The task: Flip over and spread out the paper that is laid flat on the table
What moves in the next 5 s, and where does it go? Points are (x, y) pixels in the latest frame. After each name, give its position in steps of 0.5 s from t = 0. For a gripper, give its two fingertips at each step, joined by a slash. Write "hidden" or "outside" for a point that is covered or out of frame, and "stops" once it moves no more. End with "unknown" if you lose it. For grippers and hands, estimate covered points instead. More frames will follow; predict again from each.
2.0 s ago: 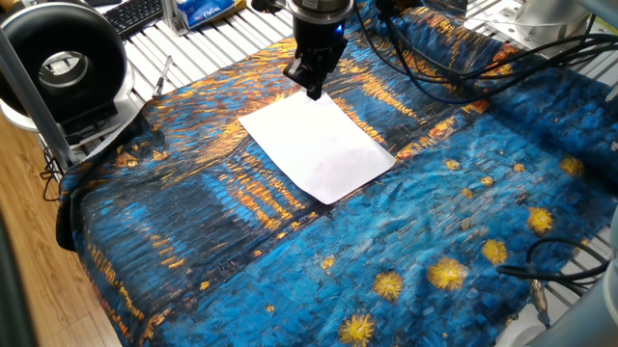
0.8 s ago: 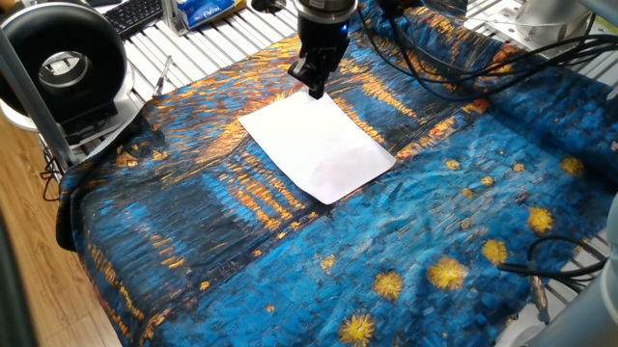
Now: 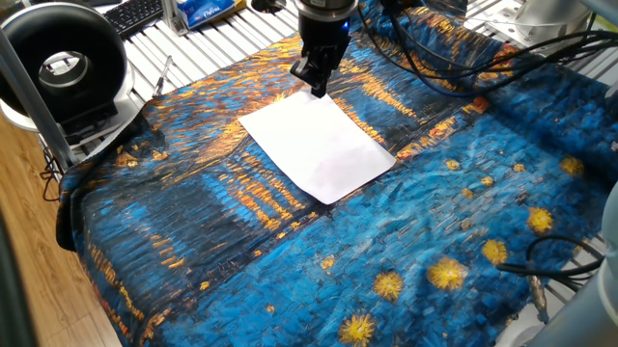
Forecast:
gripper: (315, 93)/(316, 93) (312, 93)/(313, 92) (311, 91)/(311, 91) (315, 81)/(316, 81) (323, 56)/(323, 56) (323, 46)/(324, 46) (324, 48)/(324, 48) (320, 48)/(320, 48) (311, 53)/(315, 50) (305, 58)/(313, 50) (302, 62)/(312, 50)

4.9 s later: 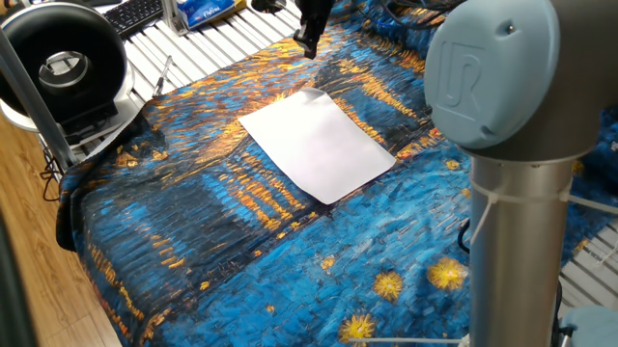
gripper: (303, 61)/(313, 49) (300, 66)/(309, 53) (299, 72)/(308, 59) (299, 75)/(308, 62) (305, 79)/(314, 66) (303, 87)/(313, 74) (305, 92)/(314, 79) stops

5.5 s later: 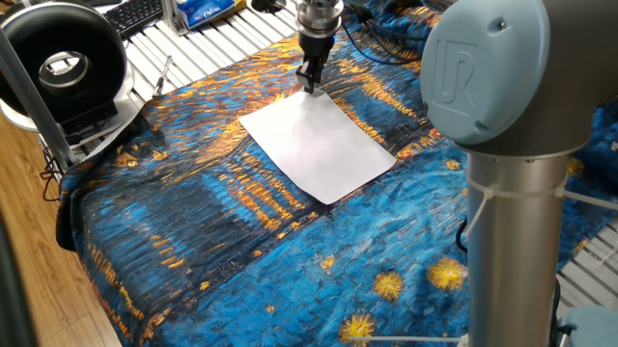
white sheet of paper: (317, 145) (316, 144) (316, 142) (316, 139) (315, 134) (315, 128) (315, 122) (317, 117) (318, 114) (316, 112) (307, 105)
gripper: (307, 90)/(313, 81) (308, 87)/(311, 83) (308, 85)/(308, 85) (308, 81)/(308, 81) (309, 71)/(309, 71) (312, 57)/(312, 57) (314, 47)/(314, 47) (314, 38)/(314, 38) (314, 34)/(314, 34) (312, 33)/(312, 33) (298, 27)/(298, 26)

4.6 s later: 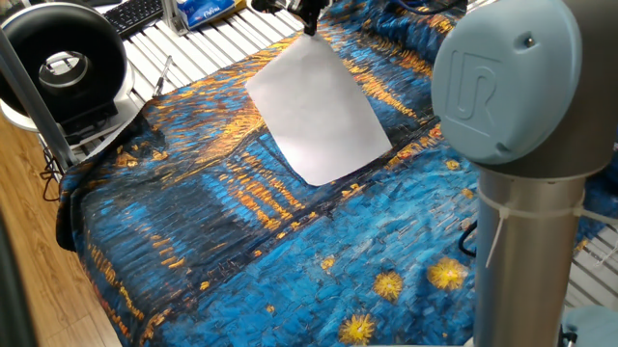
white sheet of paper: (316, 112) (304, 103) (304, 90) (315, 70) (330, 42) (326, 50) (330, 55) (332, 57) (334, 59) (334, 62) (335, 65)
gripper: (309, 33)/(310, 32) (293, 24)/(293, 24) (294, 16)/(294, 16) outside outside outside outside outside outside outside outside

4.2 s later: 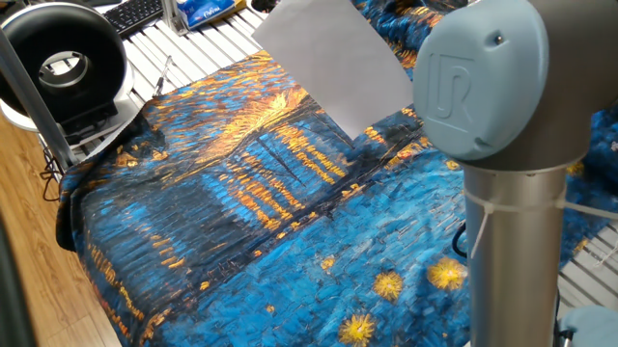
white sheet of paper: (334, 60) (334, 63) (335, 67) (335, 70) (338, 67) (342, 63) (344, 61) (352, 50) (352, 37) (325, 42) (319, 56)

